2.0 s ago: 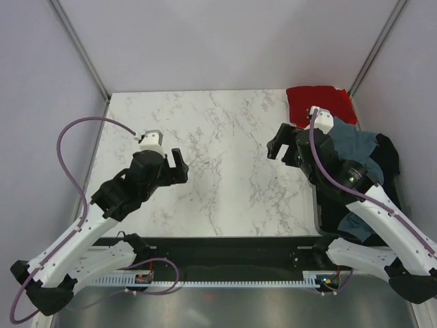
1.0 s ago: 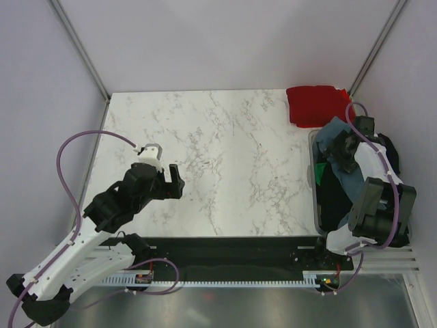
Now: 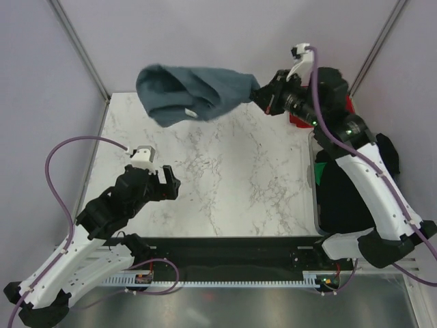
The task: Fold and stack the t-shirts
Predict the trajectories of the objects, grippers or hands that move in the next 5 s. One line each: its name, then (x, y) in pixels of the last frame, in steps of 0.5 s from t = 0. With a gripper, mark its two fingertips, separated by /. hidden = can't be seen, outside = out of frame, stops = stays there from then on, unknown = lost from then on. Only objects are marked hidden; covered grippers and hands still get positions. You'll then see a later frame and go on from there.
blue-grey t-shirt: (193, 94) (197, 152) (199, 176) (199, 176) (199, 176) (199, 176) (200, 176) (203, 174) (214, 174) (225, 174) (225, 174)
robot's left gripper: (155, 180)/(179, 181) (148, 182)/(172, 182) (140, 183)/(163, 181) (133, 185)/(156, 180) (133, 185)/(156, 180) (133, 185)/(156, 180) (133, 184)/(156, 180) (135, 184)/(158, 180) (151, 195)/(172, 189) (157, 207)/(176, 198) (169, 202)/(177, 199)
robot's right gripper: (250, 94)/(250, 94) (263, 155)/(285, 161) (190, 187)/(209, 183) (168, 199)/(181, 192) (174, 194)/(185, 188) (181, 189)/(181, 189) (200, 166)/(200, 166) (262, 129)/(262, 129) (305, 129)/(305, 129) (299, 138)/(299, 138) (298, 139)/(298, 139)

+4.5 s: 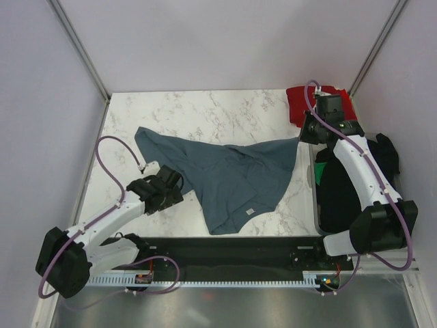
blue-grey t-shirt: (225, 174) (225, 174) (225, 174) (205, 143) (176, 162) (174, 173) (181, 175) (178, 174) (173, 172) (168, 171) (167, 171)
robot's left gripper: (156, 207)/(176, 199) (168, 203)/(178, 199) (174, 193)/(174, 193) (142, 126)/(142, 126) (87, 114)/(87, 114) (136, 121)/(136, 121) (155, 115)/(155, 115) (154, 115)/(154, 115) (150, 111)/(150, 111) stops
robot's right gripper: (299, 138)/(299, 138) (298, 138)/(298, 138) (296, 140)/(296, 140) (318, 115)/(318, 115) (327, 128)/(327, 128) (283, 109)/(287, 110) (177, 187)/(194, 180) (177, 182)/(195, 174) (187, 211)/(203, 200) (181, 220)/(194, 210) (178, 208)/(183, 205)

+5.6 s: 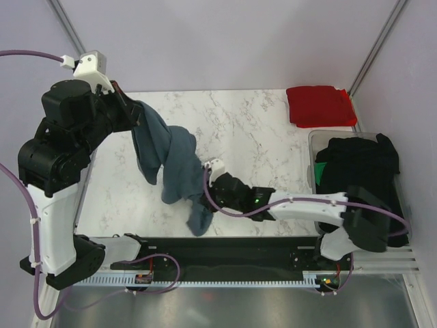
blue-grey t-shirt: (172, 162) (193, 149) (236, 143) (203, 177) (158, 193) (158, 192) (158, 192) (185, 189) (218, 185) (228, 186) (220, 190)
robot's left gripper: (141, 104)/(141, 104) (116, 94)/(116, 94) (93, 102)/(93, 102) (107, 110)/(107, 110) (140, 144)/(140, 144) (129, 147)/(129, 147) (127, 150)/(127, 150) (110, 105)/(110, 105) (128, 165)/(128, 165) (148, 188)/(151, 186) (163, 183)/(177, 178)
robot's right gripper: (200, 200)/(200, 200) (266, 154)/(266, 154) (344, 121)/(344, 121) (298, 97)/(320, 98) (227, 170)/(247, 169) (210, 183)/(228, 183) (215, 172)/(220, 172) (230, 95)/(230, 95) (299, 113)/(299, 113) (303, 145)/(303, 145) (289, 149)/(289, 149)

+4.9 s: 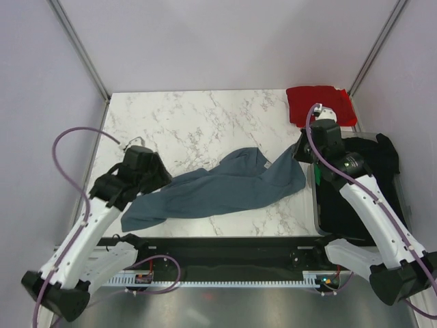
blue-grey t-shirt: (220, 190) (220, 191) (220, 191) (220, 191) (220, 191) (219, 128) (229, 119) (228, 161) (227, 169) stops
robot's left gripper: (157, 183)/(171, 177) (183, 173)/(194, 171) (187, 175)/(202, 173) (188, 171)/(201, 171) (198, 168)/(198, 168) (179, 70)/(179, 70) (131, 139)/(140, 137) (144, 181)/(158, 171) (201, 200)/(214, 201) (211, 226)/(226, 232) (209, 228)/(220, 232)
robot's right gripper: (293, 148)/(293, 148) (289, 159)/(289, 159) (288, 162)/(288, 162) (286, 162)/(286, 162) (284, 161)/(284, 161) (289, 58)/(289, 58) (308, 134)/(308, 134) (306, 167)/(306, 167) (302, 175)/(302, 175) stops

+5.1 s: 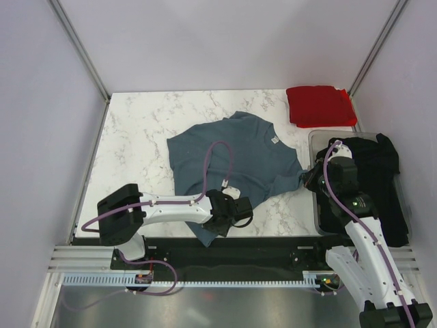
blue-grey t-shirt: (227, 169) (227, 169) (232, 159) (243, 151) (251, 170) (258, 208) (223, 171) (202, 160) (198, 159) (203, 158) (208, 157)
robot's left gripper: (210, 228)/(219, 231) (213, 229)/(213, 229) (199, 196)/(199, 196) (120, 123)/(120, 123) (49, 99)/(49, 99) (74, 85)/(74, 85) (150, 96)/(150, 96) (141, 114)/(162, 111) (137, 168)/(155, 158) (137, 174)/(153, 163) (139, 161)/(155, 151)
robot's right gripper: (302, 176)/(302, 176) (302, 176)/(302, 176) (305, 155)/(305, 155) (350, 87)/(350, 87) outside outside (269, 56)/(269, 56) (264, 71)/(283, 75) (223, 140)/(240, 142) (244, 136)/(257, 145) (248, 137)/(261, 145)

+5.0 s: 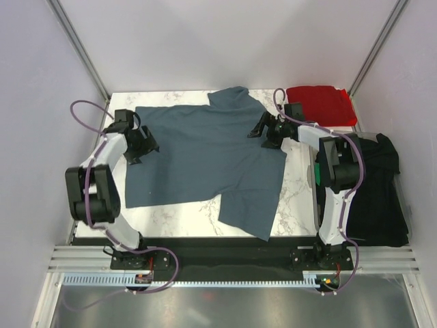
blue-grey t-shirt: (208, 157) (208, 157) (208, 157) (208, 157) (208, 157) (208, 155) (204, 149) (204, 141) (205, 137) stops
robot's left gripper: (141, 161)/(157, 151) (128, 211)/(136, 192) (127, 215)/(133, 197) (131, 195)/(131, 195) (132, 191)/(132, 191) (132, 193)/(132, 193) (126, 176)/(126, 176) (126, 170)/(126, 170) (127, 162)/(127, 162) (131, 151)/(131, 151) (130, 157)/(130, 157)
robot's right gripper: (248, 137)/(261, 145) (234, 161)/(250, 163) (252, 182)/(270, 184) (264, 204)/(284, 207) (261, 233)/(276, 235) (261, 233)/(263, 233) (252, 187)/(252, 187) (258, 143)/(258, 143) (261, 124)/(261, 124) (265, 119)/(265, 119) (270, 118)/(270, 118)

